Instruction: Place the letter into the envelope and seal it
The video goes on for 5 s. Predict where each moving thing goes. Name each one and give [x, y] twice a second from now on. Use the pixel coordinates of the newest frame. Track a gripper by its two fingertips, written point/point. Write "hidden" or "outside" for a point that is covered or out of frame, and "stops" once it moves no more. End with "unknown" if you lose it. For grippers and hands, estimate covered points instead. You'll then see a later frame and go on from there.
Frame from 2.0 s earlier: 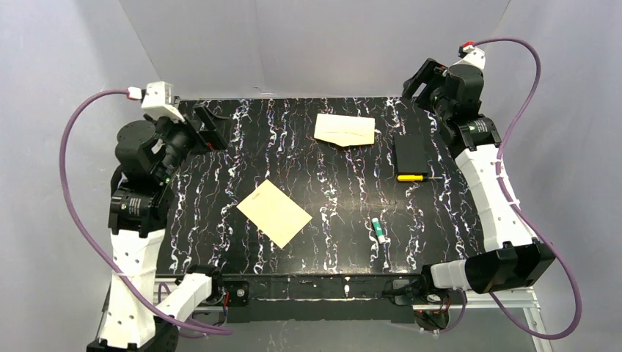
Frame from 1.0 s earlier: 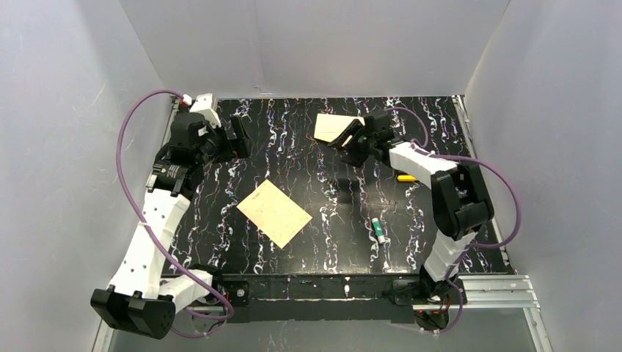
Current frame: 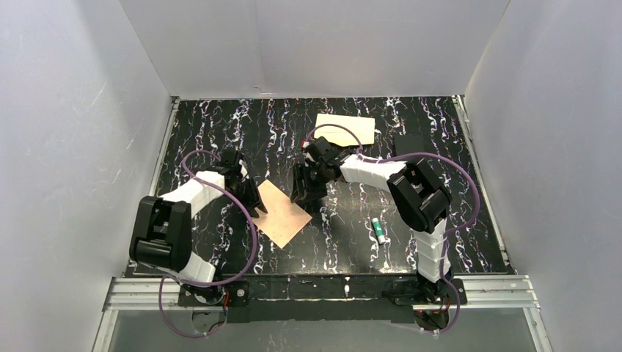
tan paper letter: [274, 213] [274, 213] [274, 210] [275, 212] [275, 213] [275, 213] [272, 206] [284, 125] [294, 70] [288, 52] [275, 58]
robot's left gripper: [259, 215]/[265, 211] [260, 218]/[263, 216] [260, 218]/[262, 217] [259, 218]/[262, 217] [259, 218]/[262, 217] [259, 218]/[261, 217] [248, 215]/[258, 210] [236, 140]/[260, 128] [264, 99]/[273, 79] [276, 91]/[276, 69] [268, 76]/[267, 70]
robot's right gripper: [292, 200]/[305, 200] [287, 199]/[298, 198] [281, 203]/[290, 203] [283, 194]/[294, 196] [277, 187]/[287, 188] [271, 196]/[277, 196] [275, 197]/[275, 197] [290, 111]/[290, 111] [313, 63]/[313, 63] [308, 48]/[308, 48] [297, 56]/[297, 56]

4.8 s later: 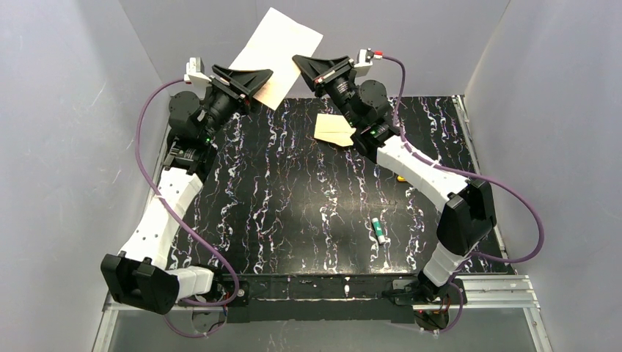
tan paper letter: [275, 58] [275, 56] [280, 65] [278, 95] [287, 116] [295, 108] [288, 105] [288, 110] [289, 114] [291, 97] [305, 58]
robot's left gripper: [271, 80]/[270, 70] [265, 76]/[265, 75] [270, 81]/[270, 80] [264, 112]/[264, 112] [256, 131]/[257, 132] [265, 112]/[265, 112] [277, 109]/[278, 110] [285, 120]/[285, 120] [285, 123]/[285, 124] [273, 111]/[277, 124] [249, 97]/[263, 99]
robot's right gripper: [296, 56]/[296, 56] [299, 55]/[299, 55] [308, 52]/[314, 66] [338, 57]/[353, 63] [329, 84]/[345, 89] [313, 101]/[322, 95] [297, 120]/[300, 107] [295, 109]/[293, 98] [297, 99]/[294, 93] [295, 90]/[295, 90] [316, 50]/[316, 50]

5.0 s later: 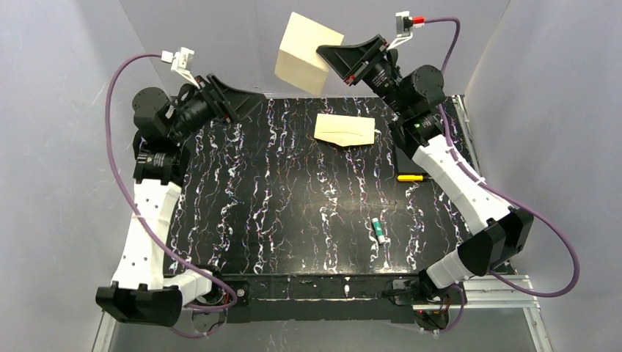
tan paper letter: [307, 53] [299, 51] [295, 54] [294, 60] [300, 77] [298, 95] stops
robot's left gripper: [251, 94]/[264, 94] [276, 81]/[282, 77] [285, 70]/[286, 66] [285, 63]/[285, 63] [290, 78]/[291, 78] [293, 94]/[293, 95] stops
robot's right gripper: [318, 47]/[318, 47] [310, 42]/[310, 42] [313, 44]/[313, 44] [311, 54]/[310, 55] [356, 65]/[359, 82] [318, 85]/[327, 84] [306, 96]/[314, 93] [316, 85]/[326, 81] [305, 95]/[307, 92] [303, 92]/[303, 90] [302, 90]/[302, 90]

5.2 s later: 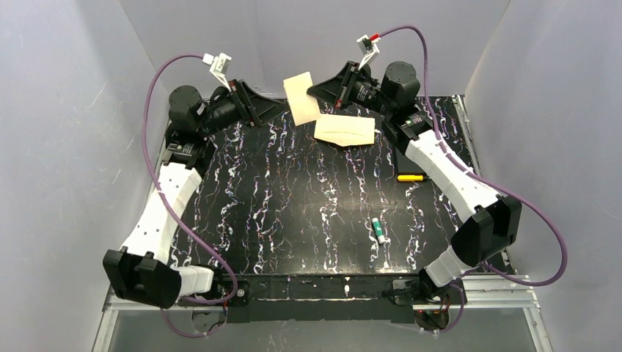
tan paper letter: [301, 98] [297, 99] [293, 98] [289, 97] [270, 120] [264, 133] [261, 128] [257, 123] [257, 120] [277, 132] [283, 132]
cream envelope: [344, 129] [344, 129] [344, 129] [344, 129] [344, 129] [344, 129] [344, 129] [341, 130] [325, 144] [322, 188] [319, 195]
robot's left gripper: [280, 102]/[288, 104] [277, 115]/[290, 110] [285, 101]/[287, 98] [286, 98]/[286, 98] [264, 130]/[265, 130] [262, 135]/[262, 135] [259, 127]/[259, 127] [254, 123]/[254, 123] [255, 120]/[255, 120] [275, 132]/[275, 132] [281, 135]/[282, 135]
robot's right gripper: [308, 89]/[308, 89] [306, 89]/[306, 89] [298, 91]/[298, 91] [297, 87]/[297, 88] [336, 110]/[351, 123] [347, 135]/[358, 150] [351, 136]/[358, 150] [354, 141]/[354, 143] [345, 150]/[345, 150] [345, 182]/[345, 182] [333, 182]/[337, 181]

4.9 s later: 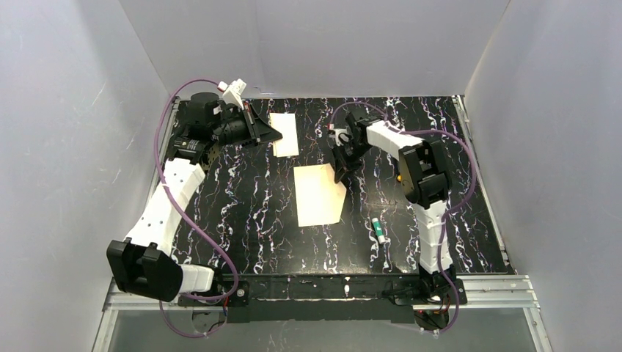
tan paper letter: [284, 134] [281, 120] [265, 117] [262, 120] [263, 121] [278, 104] [305, 58] [285, 44] [280, 54] [286, 79] [288, 91]
robot's left gripper: [281, 135]/[282, 135] [278, 120]/[279, 120] [265, 116]/[265, 116] [263, 121]/[263, 121] [263, 122]/[263, 121] [249, 119]/[265, 97] [260, 85]/[272, 71] [273, 64]/[276, 49] [276, 54]/[276, 53] [282, 84]/[282, 83] [283, 93]/[283, 93]
robot's right gripper: [336, 181]/[336, 180] [326, 134]/[343, 131] [276, 157]/[292, 137] [270, 141]/[285, 120] [271, 129]/[272, 128] [273, 116]/[273, 116] [311, 68]/[311, 68] [301, 54]/[301, 54] [294, 61]/[293, 65] [303, 74]/[306, 77] [296, 88]/[297, 88]

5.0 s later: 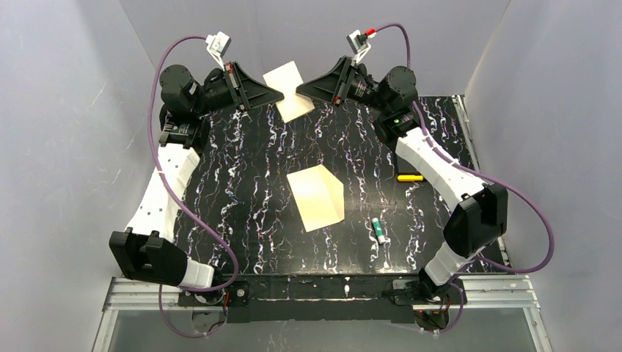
tan paper letter: [289, 91] [293, 93] [324, 156] [329, 178] [331, 183] [331, 188] [330, 191] stops
robot's left gripper: [283, 94]/[283, 94] [283, 96]/[284, 95] [271, 150]/[284, 141] [261, 174]/[280, 163] [286, 198]/[296, 191] [296, 206]/[301, 203] [298, 206]/[300, 205] [302, 206]/[303, 205] stops
robot's right gripper: [296, 88]/[297, 88] [300, 88]/[300, 88] [328, 149]/[328, 149] [334, 172]/[334, 172] [335, 177]/[335, 177] [337, 185]/[337, 185] [334, 186]/[334, 186] [327, 193]/[327, 193] [325, 188]/[333, 190] [337, 189]/[338, 189] [337, 193]/[337, 193]

